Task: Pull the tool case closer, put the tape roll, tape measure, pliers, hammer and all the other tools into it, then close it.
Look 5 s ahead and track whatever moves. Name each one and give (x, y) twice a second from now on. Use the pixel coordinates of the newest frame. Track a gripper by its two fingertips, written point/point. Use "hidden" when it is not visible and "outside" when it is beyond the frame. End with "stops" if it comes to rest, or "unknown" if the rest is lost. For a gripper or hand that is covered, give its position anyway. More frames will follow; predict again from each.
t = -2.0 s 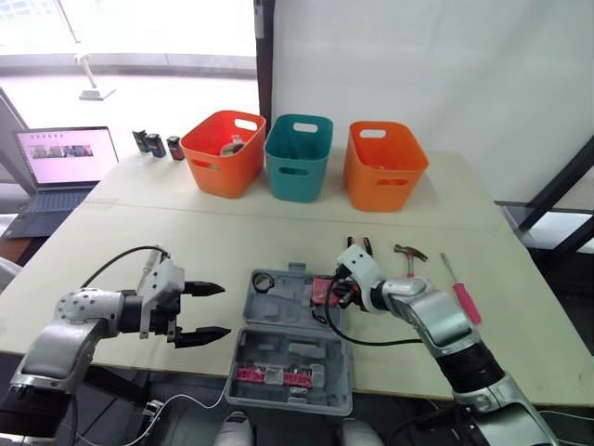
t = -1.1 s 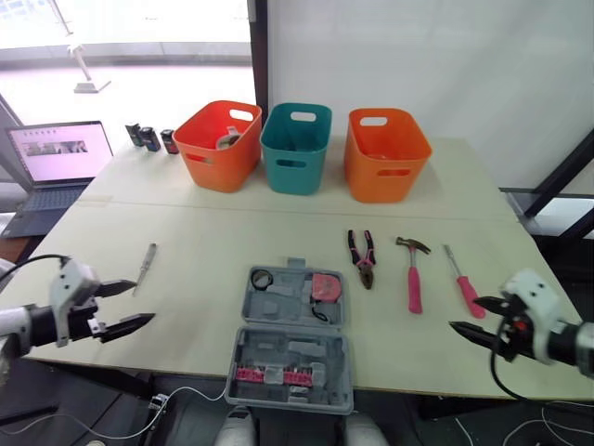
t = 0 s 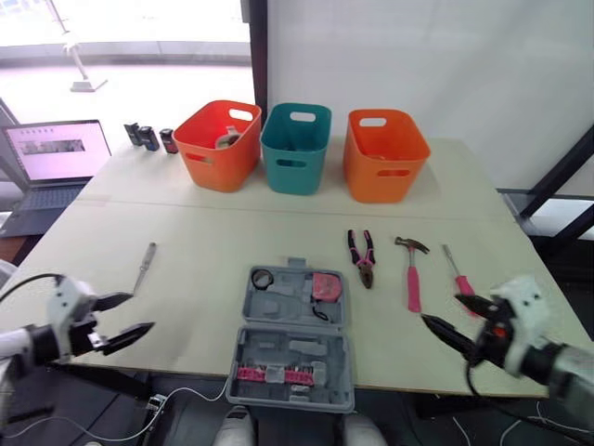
pink and black pliers: (362, 258) (362, 258) (362, 258) (364, 244) (319, 273) (284, 297) (283, 300) (281, 303) stops
left gripper: (134, 295)/(155, 323) (214, 299)/(226, 342) (223, 301)/(235, 345) (223, 293)/(236, 334) (212, 295)/(225, 335) (207, 297)/(219, 338) (212, 293)/(224, 336) (212, 293)/(223, 335) (209, 290)/(221, 331) stops
right gripper: (454, 295)/(420, 315) (381, 272)/(350, 270) (373, 261)/(355, 262) (372, 251)/(362, 254) (331, 271)/(326, 279) (300, 290)/(297, 301) (298, 293)/(296, 305) (296, 297)/(294, 309) (299, 282)/(292, 296) (287, 300)/(285, 305) (281, 301)/(279, 306)

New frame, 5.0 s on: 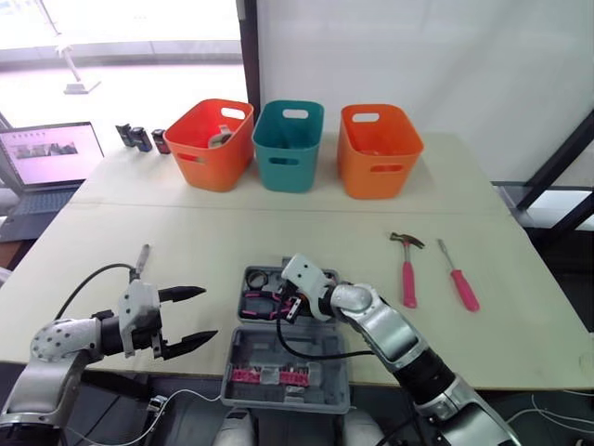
gray tool case: (292, 337) (292, 337) (292, 337) (292, 337) (295, 337) (297, 318) (299, 298) stops
pink and black pliers: (281, 307) (281, 307) (281, 307) (281, 307) (287, 305) (289, 290) (292, 274) stops
pink tape measure: hidden (326, 288) (326, 288) (326, 288) (330, 287) (326, 271) (327, 256) stops
black tape roll: (262, 280) (262, 280) (262, 280) (262, 280) (265, 277) (264, 266) (267, 251) stops
left gripper: (206, 290)/(218, 331) (206, 290)/(218, 331) (214, 296)/(222, 325) (227, 307)/(230, 314) (247, 316)/(247, 320) (254, 304)/(254, 308) (259, 285)/(258, 288) (260, 282)/(259, 284) (258, 282)/(257, 285) (258, 282)/(257, 285) (211, 278)/(211, 281)
right gripper: (281, 301)/(279, 306) (283, 304)/(281, 308) (315, 307)/(313, 311) (366, 310)/(364, 314) (351, 321)/(350, 325) (338, 303)/(337, 307) (337, 284)/(336, 289) (337, 281)/(336, 285) (335, 281)/(334, 285) (335, 281)/(334, 285) (394, 281)/(393, 284)

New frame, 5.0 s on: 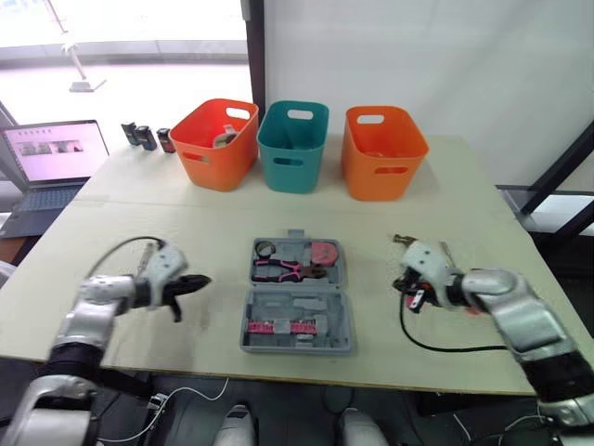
clear tester screwdriver: (146, 267) (146, 267) (146, 267) (146, 267) (146, 267) (146, 267) (163, 264) (175, 278) (185, 298) (192, 313) (194, 314)
left gripper: (211, 278)/(211, 281) (97, 276)/(120, 305) (98, 282)/(125, 303) (113, 274)/(150, 280) (127, 258)/(165, 261) (134, 261)/(164, 262) (160, 260)/(170, 261) (174, 276)/(180, 277) (184, 296)/(190, 297) (187, 310)/(200, 311) (176, 293)/(206, 302)
right gripper: (394, 281)/(393, 284) (502, 282)/(477, 311) (475, 280)/(450, 308) (367, 253)/(351, 292) (303, 266)/(294, 315) (307, 258)/(297, 303) (312, 260)/(301, 304) (314, 263)/(303, 306) (316, 265)/(305, 308) stops

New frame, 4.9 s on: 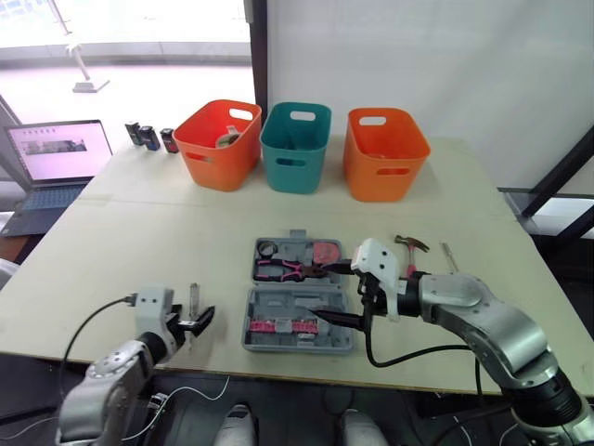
clear tester screwdriver: (194, 314) (194, 314) (194, 314) (193, 311) (190, 305) (189, 301) (191, 306) (192, 309) (193, 309) (193, 309) hidden
left gripper: (179, 304)/(214, 306) (165, 250)/(175, 289) (174, 288)/(196, 298) (183, 299)/(204, 300) (191, 293)/(202, 296) (197, 289)/(203, 293) (193, 291)/(211, 295) (189, 292)/(219, 294) (185, 293)/(224, 294) (183, 298)/(221, 300) (183, 302)/(222, 304)

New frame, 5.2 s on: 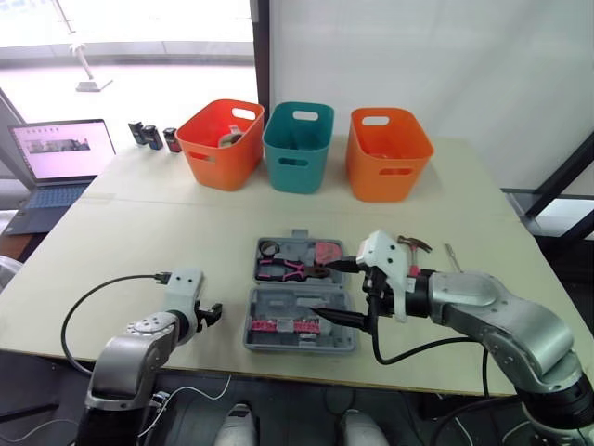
clear tester screwdriver: hidden (200, 309) (234, 264) (282, 289) (286, 291) (292, 292) stops
left gripper: (183, 302)/(222, 304) (199, 300)/(206, 301) (239, 259)/(243, 264) (283, 287)/(282, 293) (286, 289)/(284, 296) (294, 290)/(292, 297) (296, 291)/(294, 297) (294, 291)/(293, 297) (293, 290)/(292, 297) (294, 287)/(292, 294) (294, 285)/(292, 292)
right gripper: (325, 265)/(310, 308) (325, 265)/(310, 308) (340, 261)/(324, 301) (348, 261)/(330, 300) (346, 266)/(326, 305) (347, 268)/(325, 304) (347, 267)/(324, 304) stops

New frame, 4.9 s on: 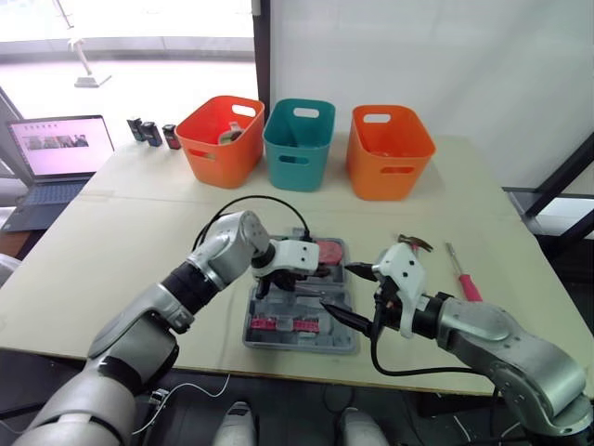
left gripper: (294, 284)/(292, 291) (292, 288)/(290, 294) (296, 281)/(291, 300) (301, 269)/(295, 292) (279, 278)/(279, 282) (281, 282)/(281, 286) (287, 288)/(287, 292) (287, 261)/(287, 265) (208, 272)/(214, 289) (198, 274)/(209, 298) (209, 270)/(226, 300)
right gripper: (343, 266)/(320, 302) (343, 267)/(320, 303) (343, 269)/(320, 304) (343, 269)/(319, 305) (343, 271)/(319, 308) (347, 271)/(324, 308) (349, 270)/(326, 307) (349, 269)/(326, 305) (419, 276)/(393, 306) (430, 274)/(402, 296) (421, 269)/(392, 283)

